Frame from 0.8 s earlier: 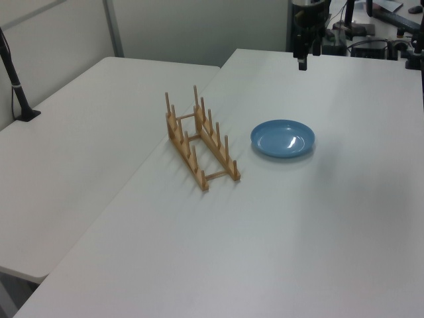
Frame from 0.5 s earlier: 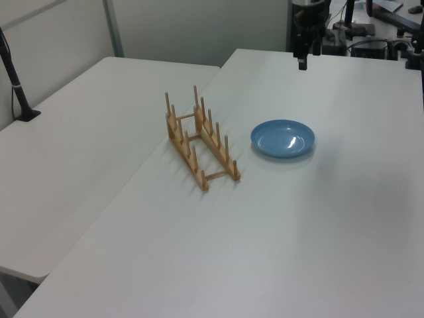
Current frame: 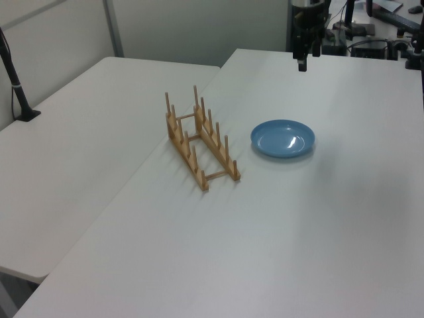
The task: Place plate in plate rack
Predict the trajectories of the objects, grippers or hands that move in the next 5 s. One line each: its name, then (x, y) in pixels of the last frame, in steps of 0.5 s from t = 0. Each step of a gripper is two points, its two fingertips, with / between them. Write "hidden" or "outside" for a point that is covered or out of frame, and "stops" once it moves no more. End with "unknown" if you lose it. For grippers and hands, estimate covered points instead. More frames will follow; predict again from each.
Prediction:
blue plate: (283, 138) (283, 138) (283, 138) (283, 138) (283, 138) (277, 139) (271, 133) (261, 96) (240, 60) (217, 54) (207, 64)
gripper: (316, 57)/(303, 71) (306, 64)/(295, 76) (296, 85)/(288, 95) (291, 105)/(287, 115) (286, 115)/(282, 124) (282, 123)/(281, 126) (276, 119)/(276, 120) (275, 77)/(275, 78) (252, 36)/(252, 36) (231, 28)/(231, 29) (221, 30)/(221, 32)

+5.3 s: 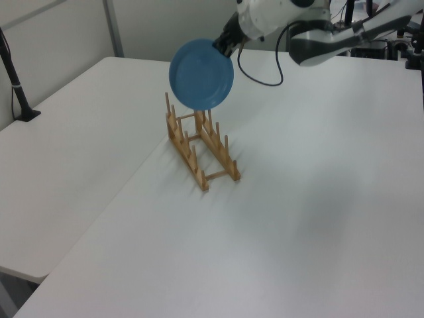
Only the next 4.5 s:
blue plate: (201, 74) (196, 77) (194, 79) (194, 90) (194, 95) (193, 103) stops
gripper: (216, 43)/(216, 45) (211, 48)/(211, 49) (210, 49)/(210, 50) (209, 61)/(208, 62) (206, 62)/(205, 65) (206, 66)/(201, 77) (204, 62)/(195, 70) (257, 66)/(243, 74) (313, 45)/(300, 56) (313, 47)/(301, 58)

